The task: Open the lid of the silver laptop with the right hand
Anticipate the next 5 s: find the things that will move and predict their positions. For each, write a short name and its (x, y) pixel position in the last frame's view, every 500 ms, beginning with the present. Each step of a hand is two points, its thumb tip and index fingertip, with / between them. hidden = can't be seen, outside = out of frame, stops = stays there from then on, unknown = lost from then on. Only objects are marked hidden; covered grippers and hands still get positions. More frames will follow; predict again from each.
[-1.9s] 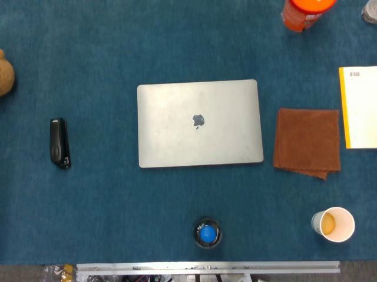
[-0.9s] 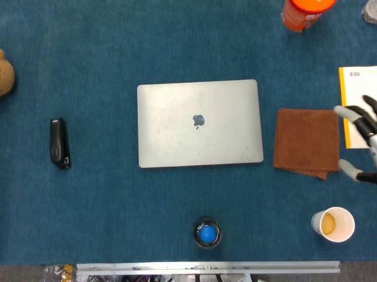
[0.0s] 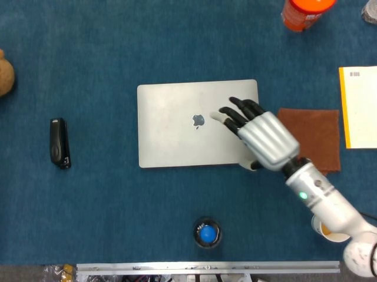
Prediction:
silver laptop: (200, 124) (200, 124) (200, 124) (200, 124) (200, 124) (200, 124) (197, 119) (195, 115) (194, 111) (193, 108) (193, 106)
left robot hand: outside outside outside outside outside outside outside outside outside (14, 174)/(25, 143) (42, 179)/(61, 145)
right robot hand: (240, 163)/(212, 115) (217, 165)/(186, 121) (209, 170)/(177, 129) (206, 169)/(173, 129) (204, 167)/(171, 128) (202, 166)/(169, 129) (198, 161)/(167, 127) (194, 154)/(165, 123) (193, 145)/(162, 113) (192, 137)/(160, 104) (193, 130)/(160, 97)

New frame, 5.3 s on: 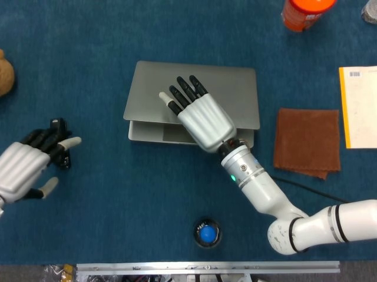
silver laptop: (193, 105) (192, 104) (192, 104) (191, 103) (191, 103) (192, 103) (192, 103) (193, 99) (193, 90) (194, 78) (195, 73)
left robot hand: (56, 179)/(80, 140) (86, 182)/(108, 144) (111, 180)/(132, 145) (122, 174)/(144, 141) (125, 169)/(145, 138) (125, 168)/(144, 137) (124, 168)/(144, 137) (123, 168)/(143, 137) (122, 167)/(142, 136) stops
right robot hand: (194, 127)/(160, 94) (193, 125)/(159, 92) (192, 124)/(158, 90) (192, 123)/(157, 89) (192, 121)/(157, 88) (195, 117)/(160, 82) (204, 101)/(171, 65) (217, 72)/(191, 34) (235, 42)/(218, 8) (254, 24)/(244, 0) (268, 16)/(263, 0)

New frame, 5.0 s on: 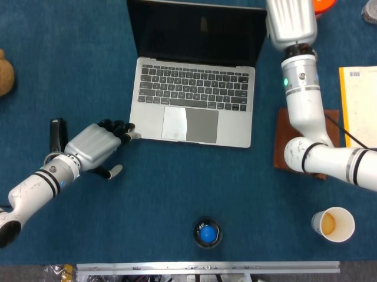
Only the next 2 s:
left robot hand: (121, 166)/(140, 136) (117, 160)/(135, 127) (84, 142)/(104, 104) (31, 141)/(40, 96) outside
right robot hand: (268, 16)/(263, 0) (260, 25)/(252, 0) (294, 36)/(285, 0) (346, 75)/(343, 25) (371, 112)/(371, 63)

